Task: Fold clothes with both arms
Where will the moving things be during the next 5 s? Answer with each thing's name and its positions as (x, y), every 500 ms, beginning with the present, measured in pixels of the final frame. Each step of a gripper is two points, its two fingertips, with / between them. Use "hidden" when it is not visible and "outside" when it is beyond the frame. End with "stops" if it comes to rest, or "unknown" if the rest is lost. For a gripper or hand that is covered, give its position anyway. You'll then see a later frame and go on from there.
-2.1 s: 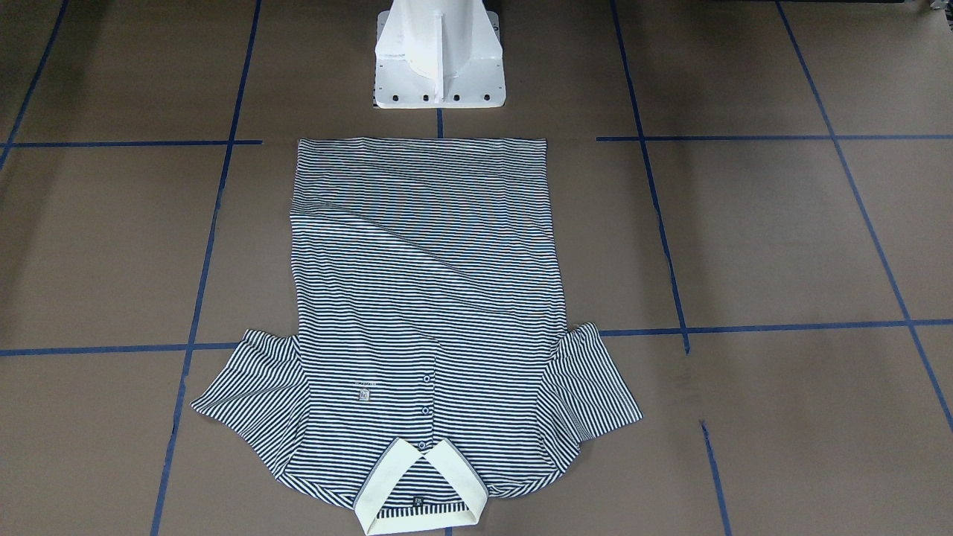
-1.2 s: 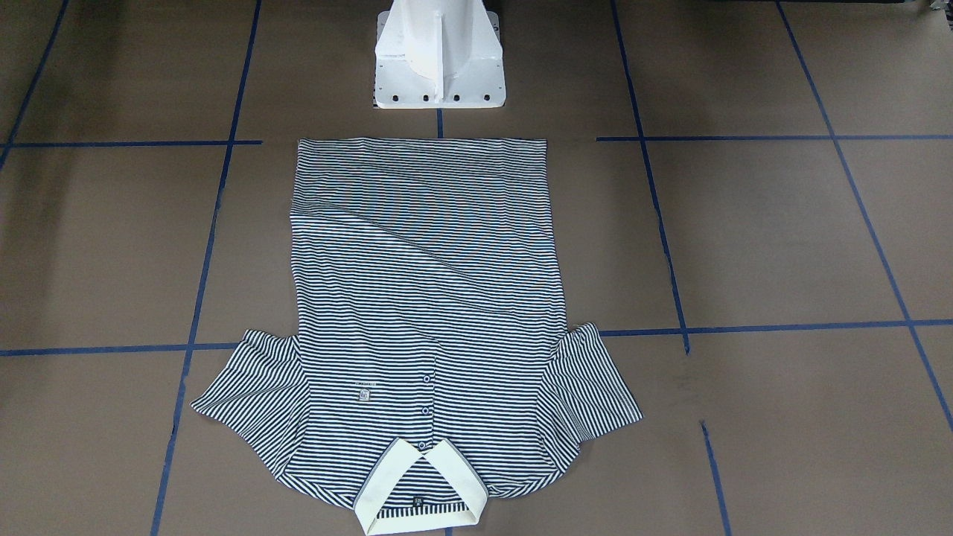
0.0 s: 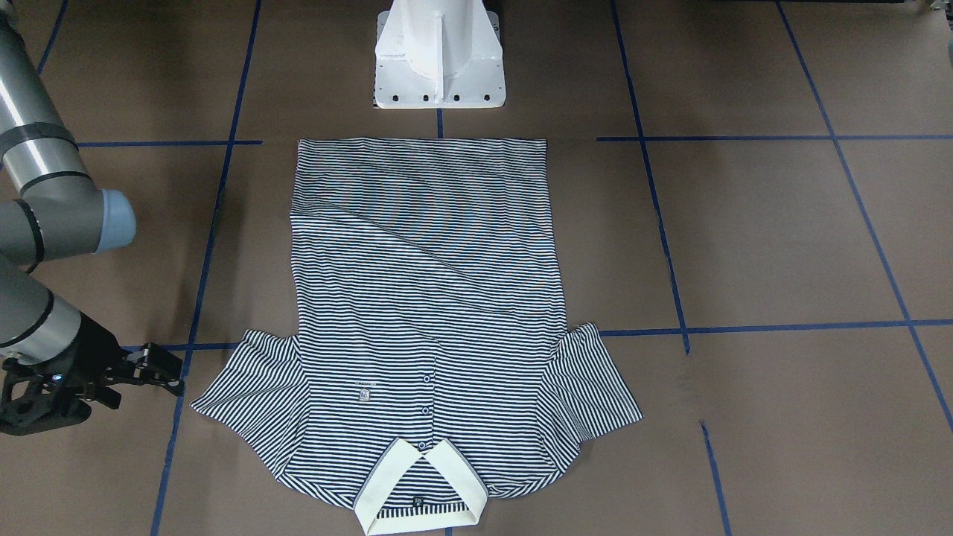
robot's right gripper: (180, 390)/(121, 403) (229, 396)/(176, 409) (234, 395)/(185, 407) (231, 397)/(189, 407) (215, 404)/(212, 405) (232, 393)/(232, 393) (304, 350)/(303, 350) (392, 400)/(391, 400) (417, 407)/(406, 411) (414, 406)/(364, 424) (372, 429)/(313, 445)

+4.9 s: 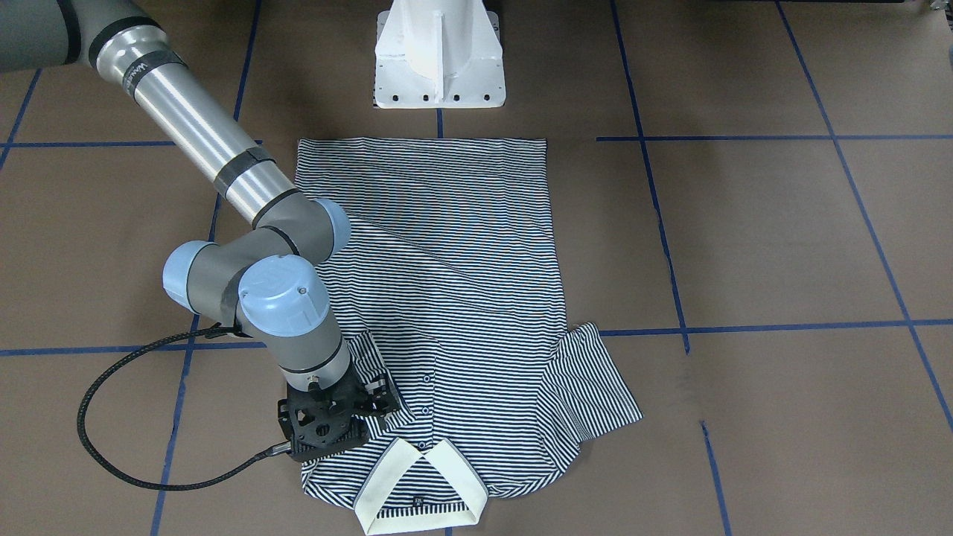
robot's left gripper: outside outside outside outside outside outside/(924, 264) (822, 305)/(761, 307) (702, 346)/(649, 360) (669, 401)/(617, 413) (657, 411)/(607, 420) (659, 414)/(610, 423)
robot's right gripper: (377, 427)/(317, 443) (348, 444)/(288, 458) (331, 453)/(300, 460) (298, 463)/(297, 463) (277, 469)/(275, 470) (303, 452)/(253, 466) (256, 367)/(183, 379) (202, 324)/(129, 339) (191, 314)/(119, 328) stops

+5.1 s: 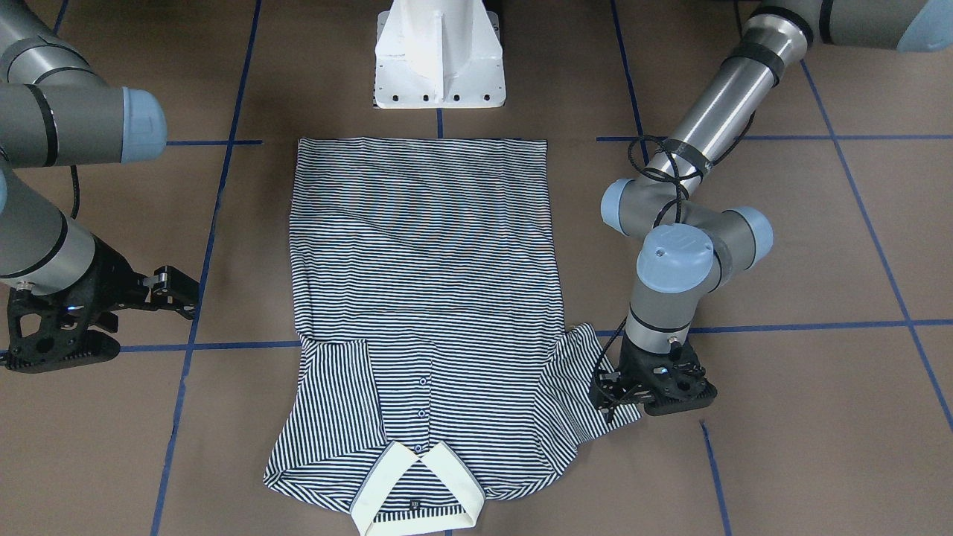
robot's left gripper: (658, 414)/(610, 422) (654, 413)/(607, 421) (649, 416)/(610, 422) (630, 421)/(621, 422) (609, 414)/(607, 414) (569, 379)/(568, 379) (507, 398)/(505, 399) (506, 412)/(486, 419) (515, 399)/(460, 412) (552, 334)/(496, 341) (592, 258)/(535, 259)
robot's right gripper: (194, 313)/(123, 326) (193, 313)/(123, 326) (193, 313)/(123, 326) (193, 313)/(122, 326) (191, 314)/(121, 326) (189, 315)/(118, 327) (189, 314)/(119, 326) (189, 315)/(119, 327) (184, 319)/(116, 333) (204, 288)/(143, 296) (267, 209)/(217, 211)

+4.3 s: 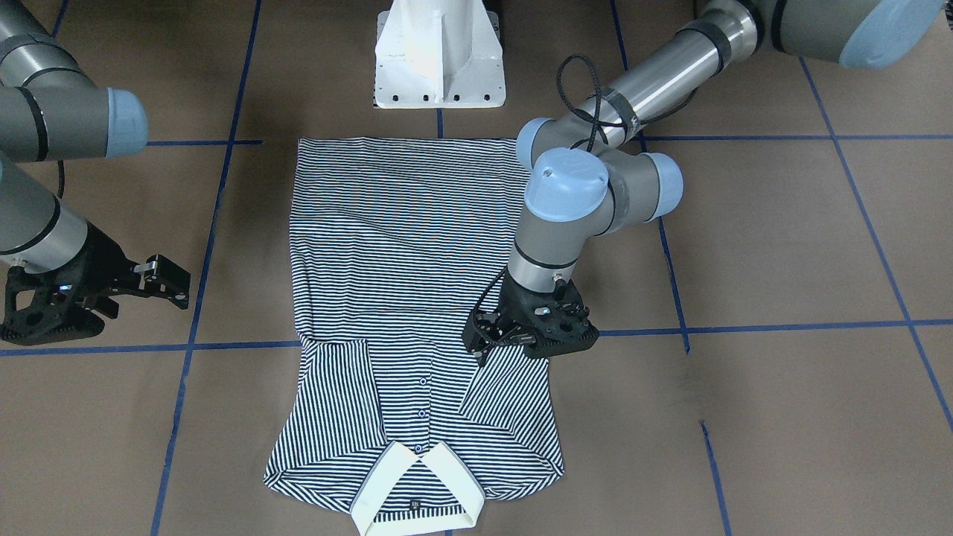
robot's left gripper: (535, 359)/(479, 369) (585, 275)/(528, 277) (597, 245)/(539, 246) (593, 238)/(535, 237) (590, 232)/(531, 231) (589, 230)/(530, 228) (586, 222)/(528, 220) (569, 153)/(523, 161) (554, 116)/(516, 132) (558, 128)/(521, 145) (561, 136)/(526, 153)
robot's right gripper: (188, 305)/(123, 314) (247, 234)/(195, 239) (310, 175)/(264, 174) (327, 157)/(283, 154) (327, 153)/(287, 149) (310, 153)/(306, 152) (308, 145)/(307, 145) (311, 138)/(310, 137) stops

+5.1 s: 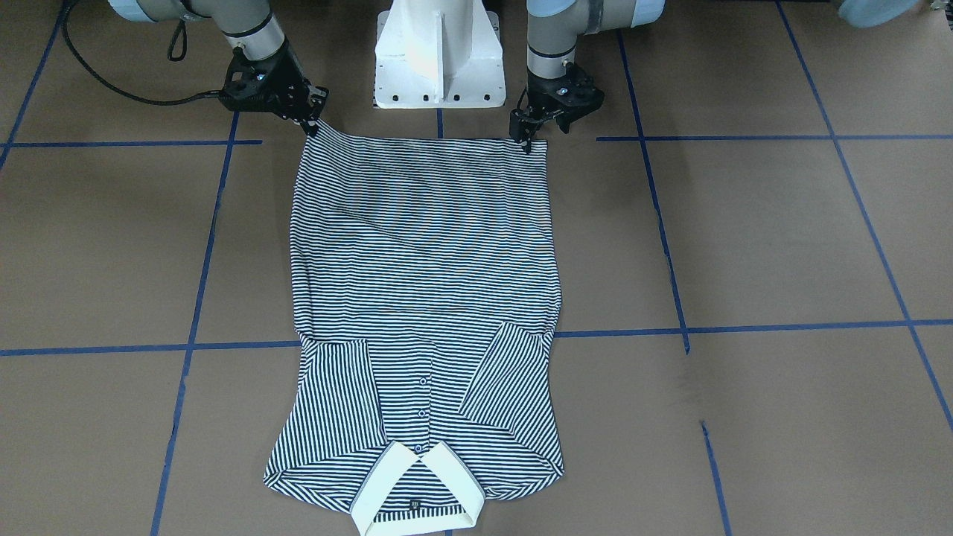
striped polo shirt: (423, 329) (423, 329) (423, 329) (423, 329) (423, 316) (424, 284) (426, 252) (426, 259) (426, 283) (426, 307) (428, 317)
robot's left gripper: (561, 137)/(526, 155) (564, 142)/(529, 160) (560, 144)/(527, 161) (544, 152)/(533, 158) (530, 149)/(529, 149) (525, 122)/(524, 123) (539, 62)/(538, 63) (535, 60)/(534, 61) (563, 133)/(562, 133) (570, 215)/(569, 216) (583, 303)/(582, 304)
robot's right gripper: (314, 134)/(314, 134) (314, 134)/(314, 133) (313, 134)/(313, 134) (313, 134)/(312, 134) (312, 133)/(311, 133) (308, 107)/(307, 107) (297, 73)/(296, 73) (305, 89)/(304, 89) (287, 166)/(286, 166) (281, 234)/(280, 234) (279, 292)/(277, 292)

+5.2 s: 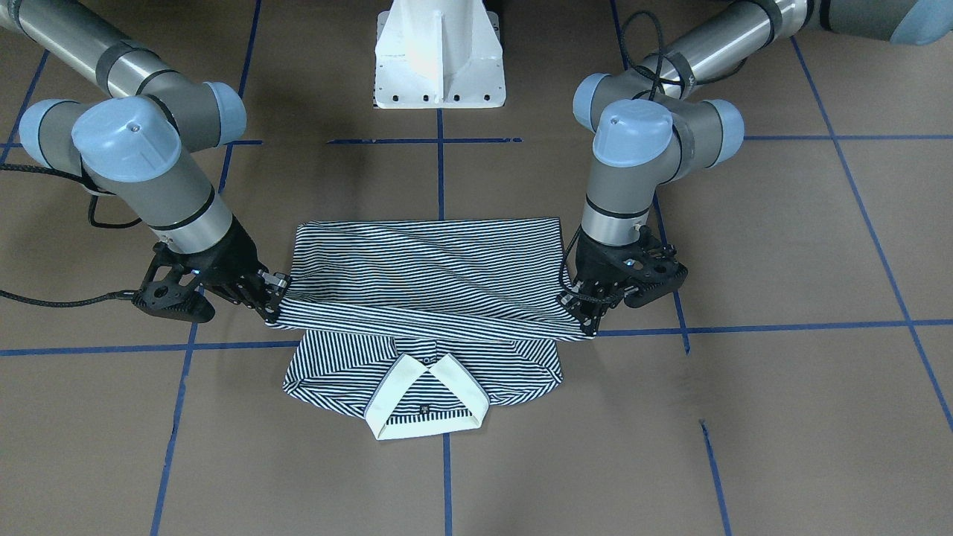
striped polo shirt: (429, 322) (429, 323) (428, 324) (428, 325) (427, 326) (427, 326) (427, 326) (427, 326) (427, 326) (427, 326) (412, 302)
robot's left gripper: (589, 333)/(588, 334) (588, 349)/(587, 350) (585, 351)/(584, 351) (577, 351)/(576, 351) (573, 349)/(571, 350) (588, 336)/(557, 353) (593, 319)/(549, 343) (590, 315)/(546, 338) (588, 310)/(543, 333) (592, 308)/(547, 331) (593, 306)/(549, 328)
robot's right gripper: (278, 315)/(277, 315) (292, 353)/(291, 352) (277, 377)/(276, 376) (280, 375)/(279, 375) (290, 370)/(281, 369) (305, 357)/(259, 353) (298, 321)/(245, 320) (328, 281)/(280, 276) (340, 245)/(295, 239) (332, 243)/(303, 238) (315, 240)/(314, 240)

